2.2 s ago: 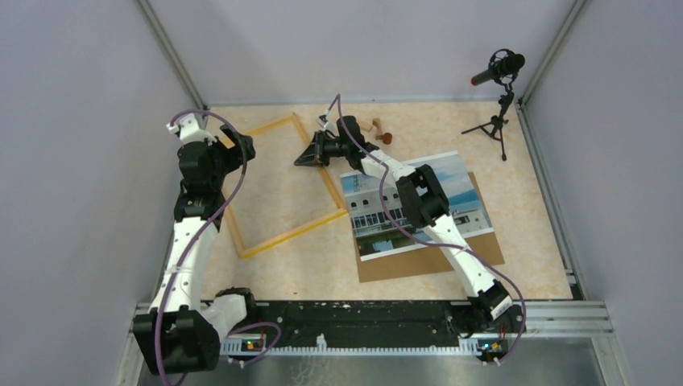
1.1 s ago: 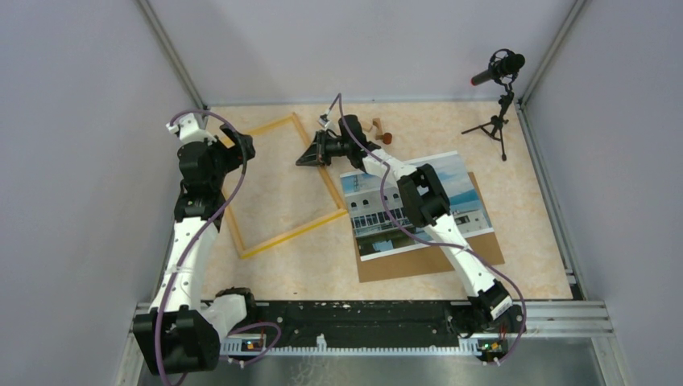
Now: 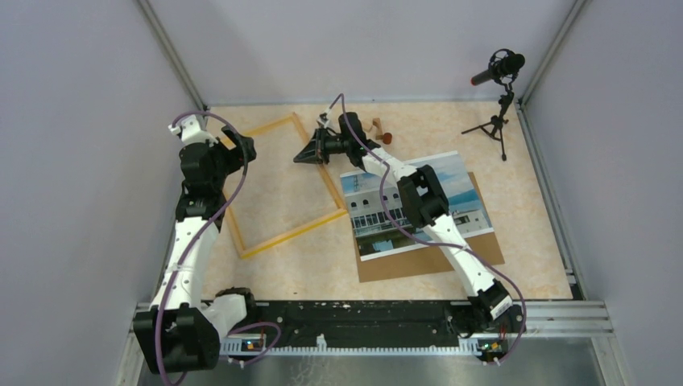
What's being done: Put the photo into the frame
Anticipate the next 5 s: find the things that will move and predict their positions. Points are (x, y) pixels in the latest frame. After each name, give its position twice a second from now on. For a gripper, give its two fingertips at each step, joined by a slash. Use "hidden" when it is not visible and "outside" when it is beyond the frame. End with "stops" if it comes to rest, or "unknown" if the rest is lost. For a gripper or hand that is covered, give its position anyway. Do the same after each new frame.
robot's left gripper: (224, 152)/(250, 139) (225, 152)/(250, 139) (225, 152)/(250, 139) (225, 153)/(250, 140) (225, 154)/(251, 141) (229, 155)/(254, 142) (233, 154)/(258, 143) (234, 156)/(259, 144) (205, 201)/(224, 177) (220, 236)/(234, 212) (226, 232)/(241, 208)
robot's right gripper: (293, 161)/(293, 161) (296, 167)/(296, 167) (296, 168)/(296, 168) (294, 164)/(297, 166) (294, 160)/(307, 167) (296, 163)/(317, 166) (297, 167)/(320, 167) (303, 173)/(325, 172) (304, 175)/(321, 174) (301, 180)/(315, 180) (302, 181)/(311, 188)

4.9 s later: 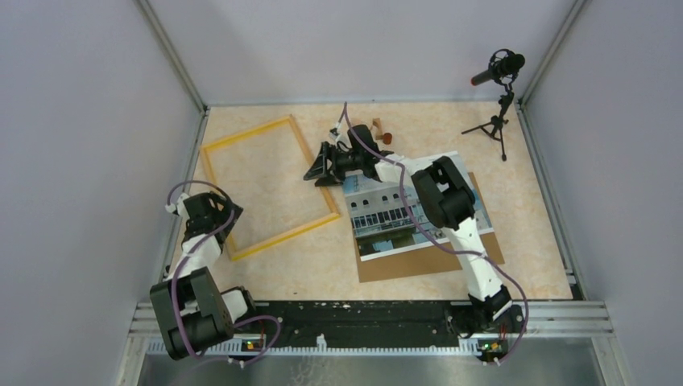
robot's left gripper: (223, 233)/(238, 209) (227, 232)/(242, 209) (227, 233)/(243, 209) (228, 233)/(243, 210) (225, 235)/(240, 211) (231, 232)/(246, 209) (223, 229)/(240, 206) (212, 224)/(223, 211) (216, 227)/(226, 216) (222, 220)/(223, 219) (223, 209)/(223, 209)
robot's right gripper: (303, 179)/(313, 185) (307, 181)/(319, 187) (315, 178)/(329, 179) (316, 183)/(326, 184) (309, 181)/(317, 184) (298, 190)/(305, 194) (319, 185)/(336, 184) (330, 194)/(344, 192) (332, 193)/(346, 192) (334, 191)/(349, 190) (323, 193)/(345, 189)

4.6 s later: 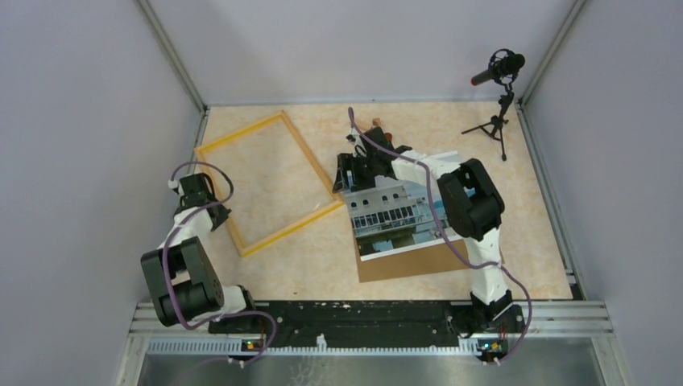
yellow wooden picture frame: (266, 179) (266, 179) (266, 179) (266, 179) (266, 179) (267, 179) (271, 179) (292, 174) (300, 172) stops
photo of a white building: (413, 204) (413, 204) (413, 204) (413, 204) (413, 204) (413, 204) (414, 204) (424, 205) stops
robot's left gripper: (222, 219)/(222, 219) (219, 214)/(229, 204) (218, 206)/(235, 187) (234, 193)/(256, 176) (234, 196)/(257, 181) (229, 191)/(253, 176) (232, 186)/(258, 173) (222, 206)/(238, 185) (246, 205)/(253, 186) (262, 197)/(264, 178) (264, 184)/(262, 170)
robot's right gripper: (334, 191)/(350, 190) (316, 198)/(338, 191) (307, 260)/(311, 229) (294, 254)/(286, 231) (286, 243)/(280, 229) (282, 237)/(279, 228) (279, 232)/(278, 231) (291, 227)/(290, 226) stops

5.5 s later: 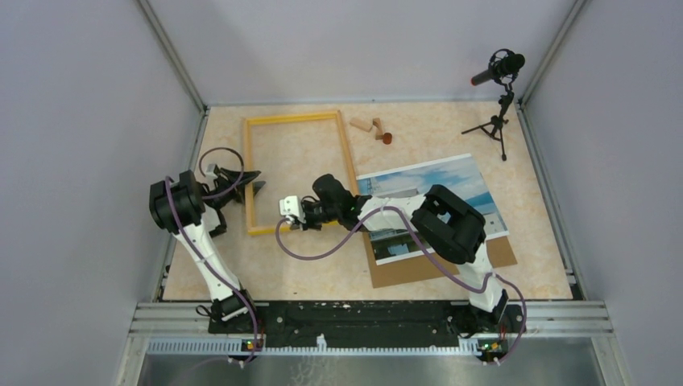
robot's right gripper: (290, 224)/(290, 223) (285, 224)/(285, 217) (289, 231)/(296, 203) (339, 145)/(360, 145) (340, 172)/(357, 175) (342, 168)/(358, 171) (342, 166)/(357, 171) (341, 167)/(352, 172) (340, 166)/(349, 170) (339, 173)/(347, 177) (341, 175)/(350, 178)

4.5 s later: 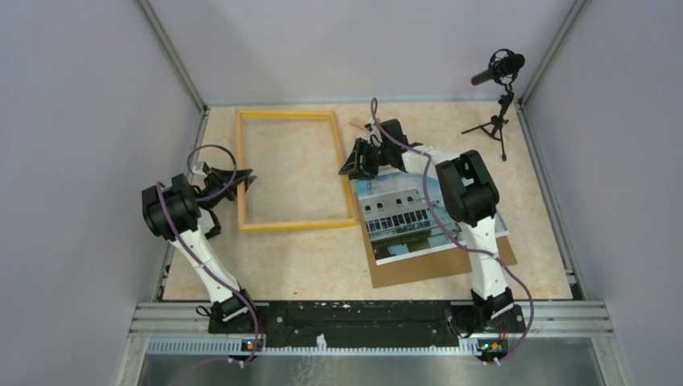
yellow wooden picture frame: (293, 168) (293, 168) (293, 168) (293, 168) (293, 168) (293, 171) (285, 177) (282, 181) stops
robot's left gripper: (254, 174)/(251, 169) (254, 174)/(251, 169) (254, 174)/(251, 169) (254, 174)/(251, 169) (254, 174)/(250, 169) (254, 175)/(250, 168) (249, 187)/(242, 170) (226, 197)/(235, 176) (243, 181)/(269, 167) (367, 198)/(389, 203) (388, 222)/(410, 221)
robot's right gripper: (339, 173)/(347, 177) (341, 175)/(350, 178) (341, 177)/(349, 180) (342, 178)/(348, 180) (339, 180)/(345, 182) (334, 183)/(340, 185) (332, 176)/(343, 179) (339, 180)/(355, 182) (374, 188)/(402, 184) (461, 205)/(489, 221) (512, 214)/(525, 242)

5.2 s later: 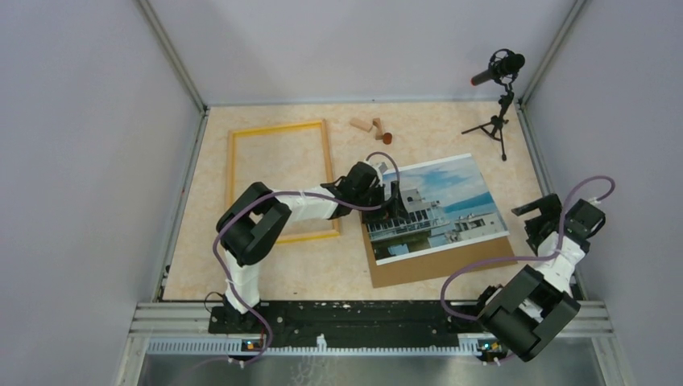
photo of a white building: (428, 206) (428, 206) (427, 206) (423, 205) (417, 203) (416, 200) (419, 199) (427, 185) (366, 168) (291, 167) (280, 181)
robot's left gripper: (387, 223)/(409, 219) (386, 224)/(408, 219) (387, 225)/(409, 218) (387, 225)/(409, 219) (388, 224)/(410, 222) (430, 224)/(447, 253) (426, 214)/(436, 233) (426, 217)/(426, 217) (339, 119)/(339, 119) (259, 168)/(259, 168) (250, 174)/(250, 174)
robot's right gripper: (516, 211)/(529, 240) (507, 213)/(518, 239) (497, 207)/(506, 230) (477, 199)/(484, 221) (475, 200)/(477, 204) (482, 196)/(482, 196) (479, 200)/(479, 200) (482, 164)/(493, 180) (497, 106)/(521, 122) (444, 130)/(467, 141) (427, 145)/(450, 153)

